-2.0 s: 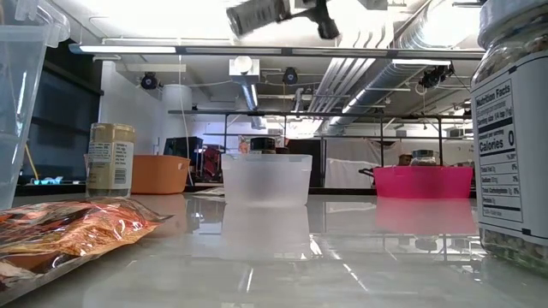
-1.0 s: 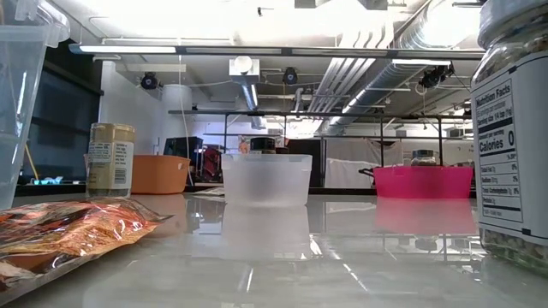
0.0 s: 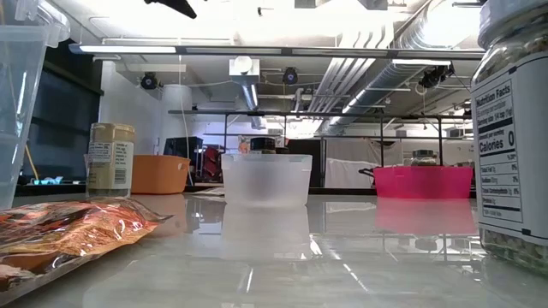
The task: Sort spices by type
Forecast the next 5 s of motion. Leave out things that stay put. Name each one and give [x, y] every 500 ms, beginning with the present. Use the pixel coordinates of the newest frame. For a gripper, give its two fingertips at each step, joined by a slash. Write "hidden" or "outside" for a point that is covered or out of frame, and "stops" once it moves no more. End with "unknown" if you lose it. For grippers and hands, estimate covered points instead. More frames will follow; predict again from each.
robot's left gripper: [198, 18]/[209, 1] [226, 19]/[237, 2] [227, 24]/[237, 9] [227, 24]/[237, 9] [227, 24]/[237, 8] [228, 23]/[237, 9] outside outside outside outside outside
robot's right gripper: outside outside outside outside outside outside outside outside outside outside/[485, 33] outside/[483, 35]

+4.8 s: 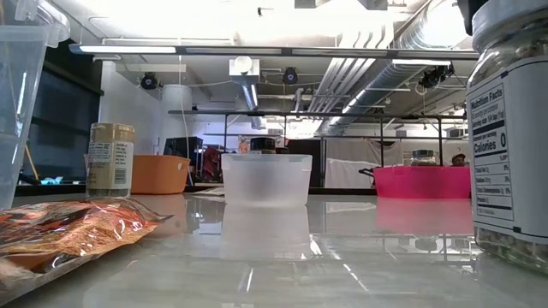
robot's right gripper: outside/[483, 32] outside/[508, 72] outside/[508, 100] outside outside outside outside outside outside outside outside

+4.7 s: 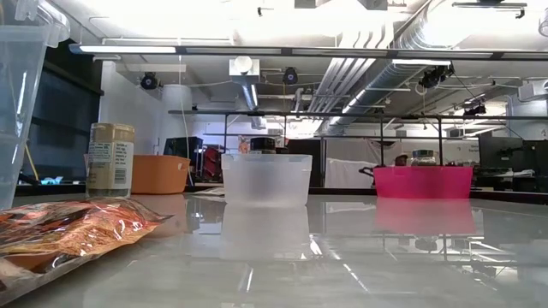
robot's right gripper: outside outside outside outside outside outside outside outside outside outside [349, 1]/[351, 45]

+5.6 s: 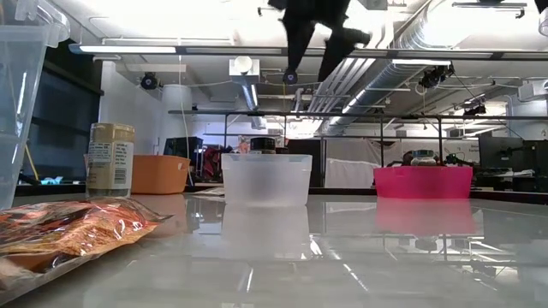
robot's left gripper: outside outside [226, 26]/[239, 7] [224, 33]/[237, 13] [224, 33]/[237, 13] [224, 33]/[237, 13] [222, 35]/[235, 16] stops
robot's right gripper: [292, 75]/[319, 83] [259, 116]/[279, 126] [273, 132]/[288, 137] [268, 149]/[284, 155] [276, 155]/[290, 157] [276, 155]/[292, 157] [281, 156]/[297, 158] [283, 156]/[301, 158] [283, 157]/[301, 159] [287, 171]/[303, 172] [282, 169]/[297, 170]

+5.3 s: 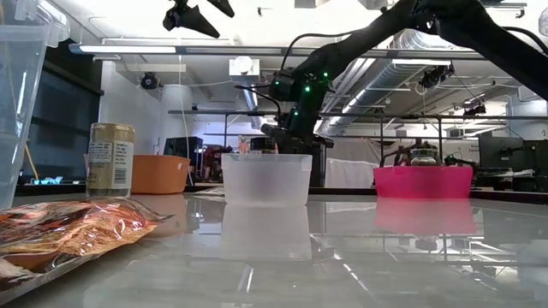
spice jar with purple label: [284, 170] [283, 170] [282, 170] [282, 170] [282, 170] [282, 170] [282, 170] [282, 170] [282, 170] [282, 170] [286, 142]
robot's right gripper: [282, 169]/[296, 170] [287, 171]/[301, 173] [287, 172]/[301, 175] [287, 128]/[300, 133] [277, 129]/[295, 132] [268, 122]/[292, 131] [268, 134]/[289, 140] [267, 147]/[287, 152] [271, 154]/[289, 158] [270, 158]/[288, 162] [279, 155]/[291, 157]

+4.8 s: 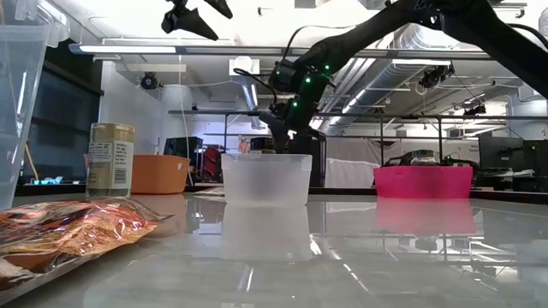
spice jar with purple label: [283, 170] [291, 98] hidden hidden hidden hidden hidden hidden [271, 86] [271, 121] [271, 150]
robot's left gripper: [218, 39]/[231, 19] [210, 42]/[220, 25] [198, 50]/[199, 40] [205, 42]/[205, 25] outside outside outside outside outside outside outside
robot's right gripper: [275, 160]/[288, 162] [288, 83]/[296, 90] outside outside outside outside outside outside [277, 34]/[293, 48] [263, 102]/[279, 108] [262, 132]/[279, 135]

